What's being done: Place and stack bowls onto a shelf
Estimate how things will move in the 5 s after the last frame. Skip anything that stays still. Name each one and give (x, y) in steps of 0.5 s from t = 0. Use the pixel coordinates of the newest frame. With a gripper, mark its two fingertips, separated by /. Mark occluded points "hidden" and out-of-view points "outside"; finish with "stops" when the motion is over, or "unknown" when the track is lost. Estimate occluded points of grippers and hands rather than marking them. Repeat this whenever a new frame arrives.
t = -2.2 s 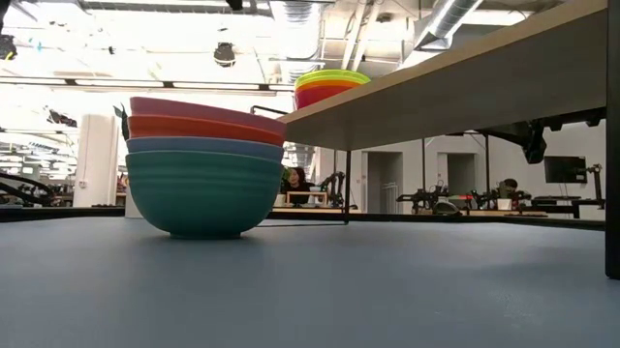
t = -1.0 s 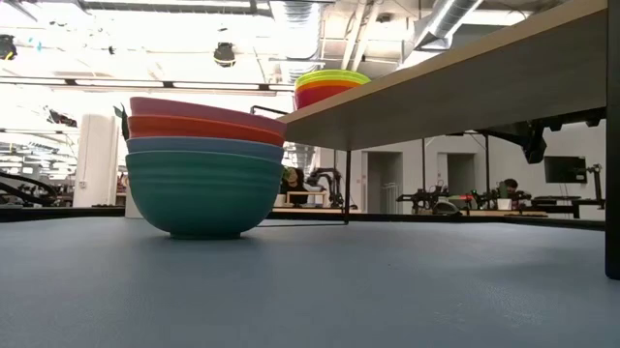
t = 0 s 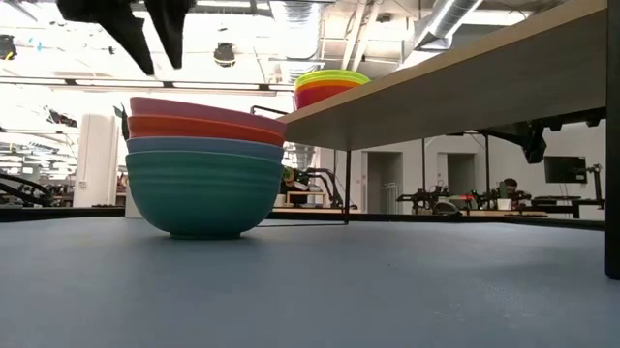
pink bowl: (206, 146) (206, 146) (206, 146) (224, 140) (227, 110) hidden hidden hidden hidden (416, 14) (424, 34)
red bowl: (206, 161) (206, 161) (206, 161) (221, 156) (217, 160) stops
blue bowl: (205, 180) (205, 180) (205, 180) (219, 174) (215, 180) stops
teal bowl: (204, 193) (204, 193) (204, 193) (217, 189) (215, 193) stops
robot's left gripper: (158, 76)/(180, 71) (169, 115)/(190, 114) (179, 125)/(193, 124) (186, 130)/(186, 130) (188, 107)/(188, 106) (261, 23)/(261, 23) outside outside outside (356, 29)/(356, 29) (361, 55)/(361, 55)
robot's right gripper: (476, 131)/(476, 156) (476, 131)/(476, 156) (476, 131)/(476, 156) (476, 131)/(476, 156) (476, 130)/(476, 156) (476, 130)/(476, 156) (476, 130)/(476, 156) (474, 139)/(476, 164) (473, 147)/(476, 173) stops

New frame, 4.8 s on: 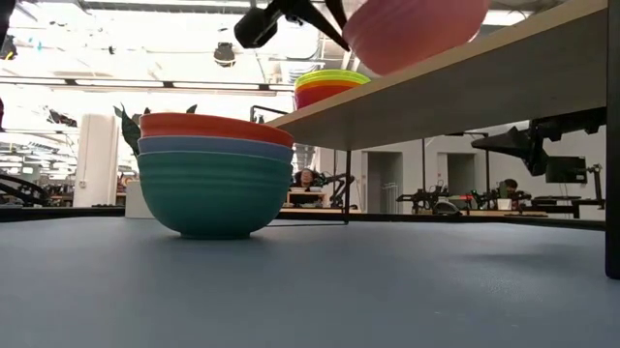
pink bowl: (416, 30) (435, 38) (450, 41) (458, 42) stops
red bowl: (217, 161) (217, 161) (217, 161) (217, 161) (217, 161) (217, 161) (217, 161) (217, 161) (215, 161) (218, 152) (249, 106)
blue bowl: (215, 180) (215, 180) (215, 180) (215, 180) (215, 180) (215, 180) (215, 180) (215, 180) (214, 180) (215, 179) (233, 172)
teal bowl: (215, 193) (215, 193) (215, 193) (215, 193) (215, 193) (215, 193) (215, 193) (215, 193) (214, 193) (215, 192) (231, 188)
robot's left gripper: (354, 46)/(354, 46) (368, 61)/(368, 61) (376, 51)/(386, 42) (373, 47)/(393, 25) outside outside (211, 49)/(227, 42) (168, 112)/(182, 112) (157, 143)/(173, 144) (174, 145)/(174, 145) (215, 97)/(215, 97)
robot's right gripper: (473, 147)/(476, 173) (472, 147)/(476, 173) (472, 147)/(476, 173) (472, 147)/(476, 173) (472, 130)/(472, 159) (503, 1)/(490, 35) outside outside outside outside outside

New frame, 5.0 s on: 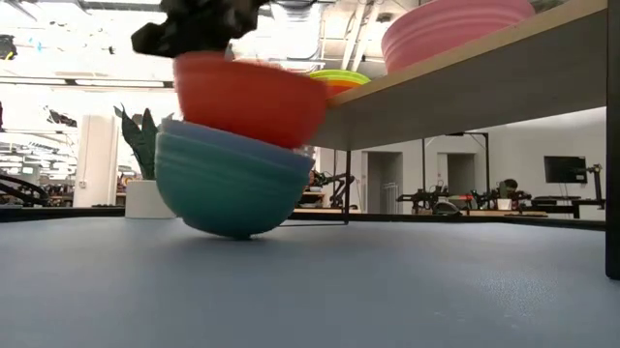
red bowl: (249, 106) (295, 30) hidden hidden hidden (441, 1) (441, 3) (441, 6) (444, 12) (444, 31) (444, 38)
blue bowl: (233, 172) (225, 171) (214, 178) stops
teal bowl: (231, 188) (223, 185) (214, 192) stops
robot's left gripper: (215, 97)/(215, 97) (253, 30)/(253, 30) outside outside outside outside outside (392, 19)/(392, 19) (387, 24)/(388, 23) (382, 31)/(393, 19) (379, 10)/outside
robot's right gripper: outside outside/(543, 0) outside/(543, 4) outside/(543, 4) outside/(542, 7) outside/(542, 9) outside/(542, 14) stops

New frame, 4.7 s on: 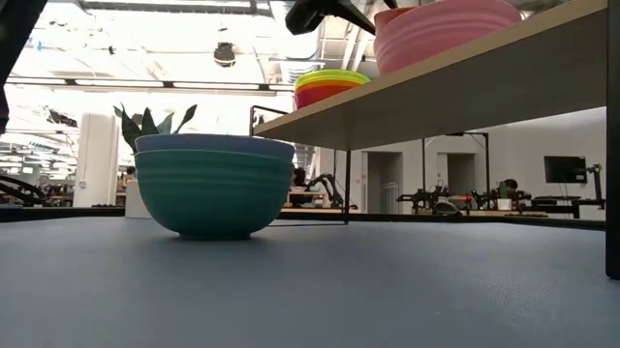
robot's left gripper: (379, 31)/(396, 13) outside outside outside (417, 17)/(417, 17) (418, 35)/(418, 35) (413, 41)/(413, 41) outside (431, 32)/(431, 32) (431, 30)/(431, 30) outside
robot's right gripper: outside/(542, 16) outside/(542, 16) outside/(542, 16) outside/(542, 16) outside/(542, 25) outside/(543, 29) stops

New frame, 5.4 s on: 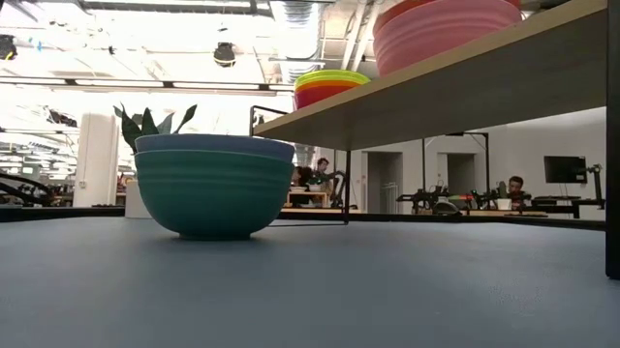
blue bowl: (215, 179) (215, 179) (215, 179) (215, 179) (215, 179) (215, 179) (215, 179) (215, 179) (216, 178) (233, 178) (252, 139)
teal bowl: (214, 193) (214, 193) (214, 193) (214, 193) (214, 193) (214, 193) (214, 193) (214, 193) (216, 193) (232, 193) (246, 193)
robot's left gripper: outside outside (207, 4)/outside (168, 105)/(182, 95) (197, 143)/(209, 139) (202, 148)/(212, 145) (210, 146)/(220, 141) (206, 156)/(216, 151) (206, 167)/(212, 165) (213, 165)/(213, 165) (228, 136)/(228, 136)
robot's right gripper: outside/(544, 32) outside/(544, 33) outside/(544, 33) (551, 1)/(543, 35) (552, 3)/(544, 37) (552, 5)/(544, 38) (552, 5)/(544, 38) (552, 5)/(544, 38) (552, 5)/(544, 38) (552, 6)/(544, 39) (551, 12)/(545, 44)

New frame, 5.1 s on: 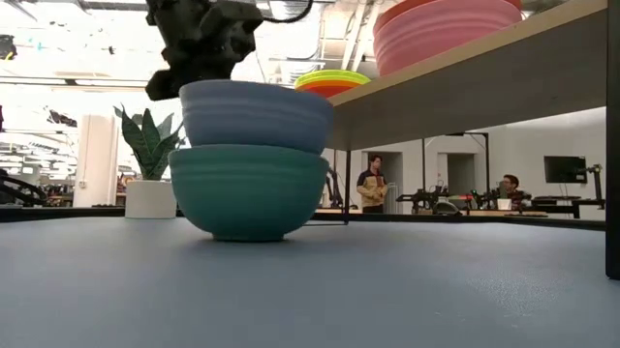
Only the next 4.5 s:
blue bowl: (256, 130) hidden hidden hidden hidden hidden (421, 0) (421, 0) (422, 3) (423, 8)
robot's left gripper: (231, 127)/(231, 127) (231, 88)/(231, 88) outside outside outside outside outside (371, 7)/(371, 7) (364, 20)/(364, 20) (366, 19)/(368, 17)

